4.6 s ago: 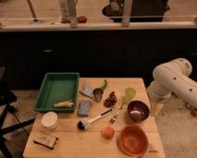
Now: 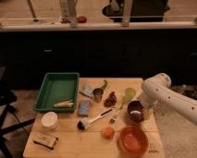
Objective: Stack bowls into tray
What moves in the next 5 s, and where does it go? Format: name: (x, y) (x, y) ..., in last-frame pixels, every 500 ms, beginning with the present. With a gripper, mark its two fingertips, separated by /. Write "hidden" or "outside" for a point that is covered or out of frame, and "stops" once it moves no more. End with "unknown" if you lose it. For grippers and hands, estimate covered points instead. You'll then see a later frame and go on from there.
robot's right gripper: (145, 119)/(137, 99) (149, 118)/(138, 99) (153, 119)/(137, 103) (158, 120)/(138, 106) (155, 117)/(136, 104) (155, 119)/(136, 107) (158, 120)/(139, 108) (159, 120)/(139, 108) (157, 121)/(138, 110) (156, 121)/(137, 110) (155, 121)/(137, 109)

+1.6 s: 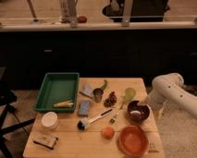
robot's right gripper: (157, 120)/(138, 105) (155, 117)/(136, 104) (156, 119)/(136, 107) (159, 120)/(139, 108) (159, 120)/(139, 109) (157, 121)/(138, 109) (156, 121)/(137, 109) (155, 121)/(136, 109) (154, 121)/(137, 110) (150, 120)/(139, 113) (146, 116)/(144, 115)

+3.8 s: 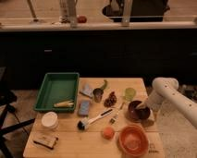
robot's right gripper: (155, 121)/(136, 109) (151, 121)/(138, 112) (147, 118)/(142, 114) (146, 116)/(145, 115) stops

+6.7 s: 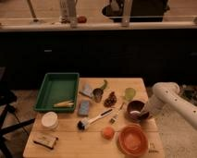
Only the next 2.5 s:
dark purple bowl: (138, 111) (137, 110) (137, 110) (137, 108) (137, 106) (137, 105)
robot's right gripper: (146, 119)/(143, 118) (145, 118)/(144, 118) (146, 117)/(144, 116) (146, 115)/(145, 115) (148, 113)/(147, 113) (145, 111)/(144, 111)

